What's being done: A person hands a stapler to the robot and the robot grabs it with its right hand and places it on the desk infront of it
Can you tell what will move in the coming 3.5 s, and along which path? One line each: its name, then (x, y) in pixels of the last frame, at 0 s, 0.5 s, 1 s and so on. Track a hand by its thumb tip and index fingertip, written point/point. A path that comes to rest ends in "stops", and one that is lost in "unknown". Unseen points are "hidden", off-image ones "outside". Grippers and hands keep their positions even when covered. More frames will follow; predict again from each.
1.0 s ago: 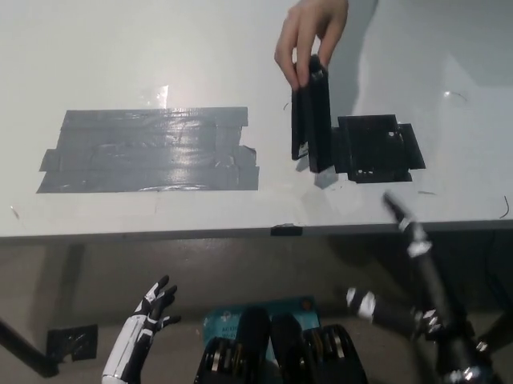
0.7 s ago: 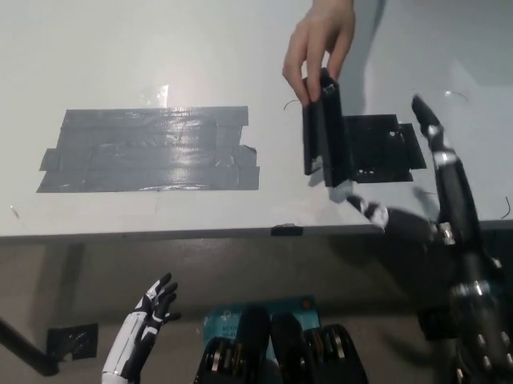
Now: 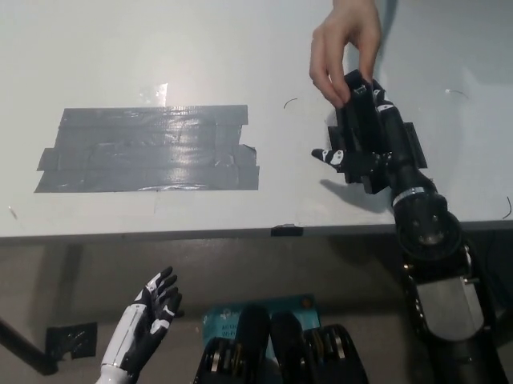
black stapler: (363, 132) (365, 133) (366, 125) (309, 135) (299, 153) stops
left white robot hand: (179, 294)/(171, 268) (178, 287)/(170, 265) (179, 286)/(172, 263) (183, 282)/(174, 257) (185, 279)/(175, 253) (185, 279)/(174, 252) (184, 283)/(173, 252) (182, 297)/(169, 250)
right black robot hand: (313, 153)/(374, 81) (335, 124)/(371, 96) (340, 114)/(378, 84) (284, 131)/(306, 93) (278, 150)/(296, 104) (290, 136)/(316, 64) (298, 79)/(363, 15) (337, 179)/(406, 74)

